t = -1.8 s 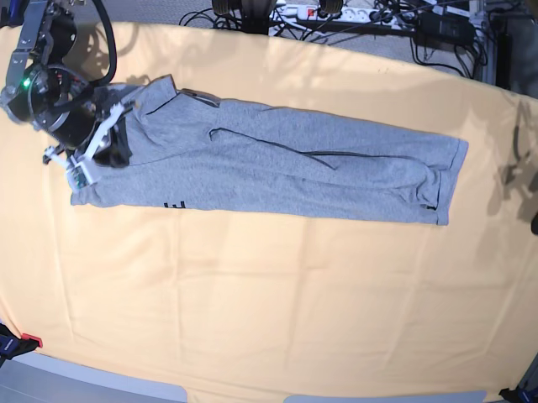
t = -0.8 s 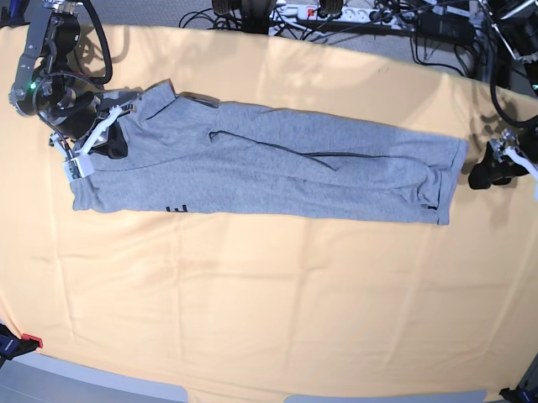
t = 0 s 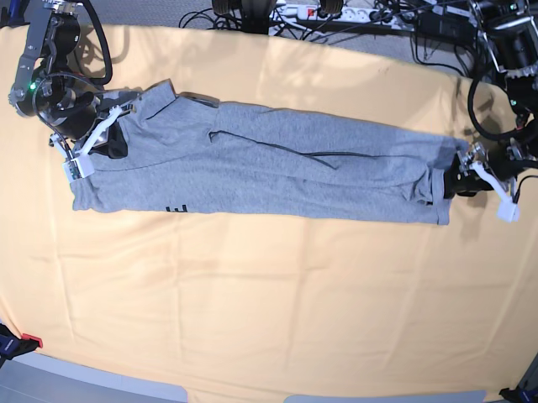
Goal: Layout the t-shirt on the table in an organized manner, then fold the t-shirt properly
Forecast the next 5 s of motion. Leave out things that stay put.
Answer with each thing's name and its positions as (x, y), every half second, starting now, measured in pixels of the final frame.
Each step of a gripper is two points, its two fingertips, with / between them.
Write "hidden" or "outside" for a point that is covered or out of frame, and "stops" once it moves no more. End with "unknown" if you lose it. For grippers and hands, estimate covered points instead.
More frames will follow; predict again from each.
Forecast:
grey t-shirt with black lettering: (256, 161) (254, 161) (253, 162) (251, 162) (244, 162) (214, 158) stops
robot's left gripper: (458, 189)/(436, 189) (433, 181)/(415, 177) (439, 198)/(437, 197) (440, 203)/(439, 203) (392, 207)/(390, 206) (291, 191)/(290, 189) (272, 207)/(260, 190) (260, 202)/(250, 179) (325, 239)/(313, 223) (385, 235)/(385, 235) (446, 232)/(445, 232)
robot's right gripper: (131, 141)/(130, 141) (132, 142)/(131, 142) (133, 141)/(132, 141) (133, 140)/(132, 141) (133, 140)/(132, 140) (133, 139)/(132, 140) (133, 139)/(132, 139) (133, 139)/(132, 139) (133, 139)/(132, 139) (134, 157)/(133, 158) (44, 170)/(16, 170)

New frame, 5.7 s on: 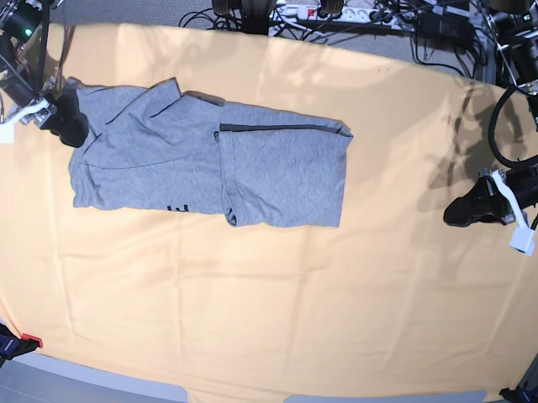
grey t-shirt with black lettering: (209, 157) (198, 156) (176, 154) (172, 159) (233, 162) (266, 165) (268, 165) (268, 165) (267, 165) (268, 172) (269, 176)
robot's left gripper: (449, 219)/(448, 218) (448, 218)/(448, 217) (448, 217)/(448, 217) (448, 217)/(448, 217) (448, 217)/(448, 217) (448, 218)/(447, 217) (416, 218)/(415, 217) (293, 139)/(293, 138) (306, 114)/(306, 114) (323, 178)/(323, 178) (341, 260)/(341, 260)
robot's right gripper: (83, 140)/(72, 137) (119, 151)/(107, 151) (89, 157)/(88, 157) (109, 174)/(107, 176) (258, 168)/(256, 172) (309, 167)/(281, 216) (242, 221)/(241, 223) (217, 240)/(216, 241) (219, 200)/(218, 201) (224, 170)/(224, 170) (195, 151)/(194, 152)

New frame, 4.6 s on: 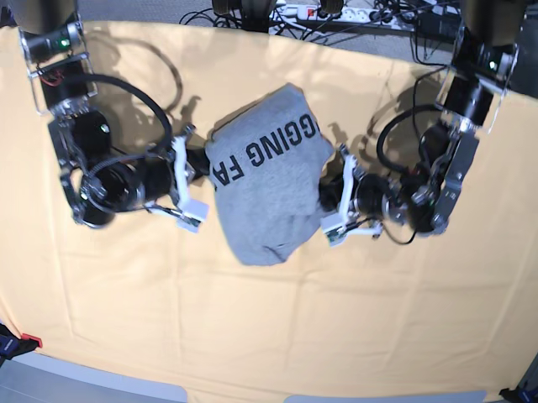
grey t-shirt with black lettering: (269, 175) (269, 176) (270, 176) (268, 168) (267, 159) (266, 157) (264, 153) stops
robot's left gripper: (320, 189)/(320, 189) (369, 290)/(369, 290) (443, 271)/(443, 270) (440, 265)/(440, 265) (440, 262)/(440, 262) (427, 239)/(427, 239) (421, 240)/(421, 239) (422, 240)/(422, 239) (398, 196)/(397, 196) (395, 86)/(394, 86) outside
robot's right gripper: (220, 159)/(220, 159) (186, 164)/(185, 165) (216, 151)/(215, 151) (232, 90)/(231, 91) (220, 101)/(220, 102) (234, 110)/(233, 111) (241, 108)/(240, 110) (244, 115)/(244, 116) (194, 118)/(193, 119) (113, 53)/(113, 54) outside

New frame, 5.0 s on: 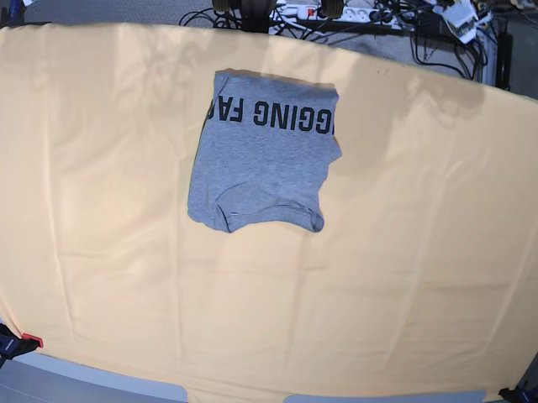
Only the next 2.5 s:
robot's left gripper: outside outside outside (375, 17)/(375, 17) (328, 16)/(328, 16) (324, 29)/(324, 29)
robot's right gripper: outside outside outside outside outside (233, 1)/(232, 2)

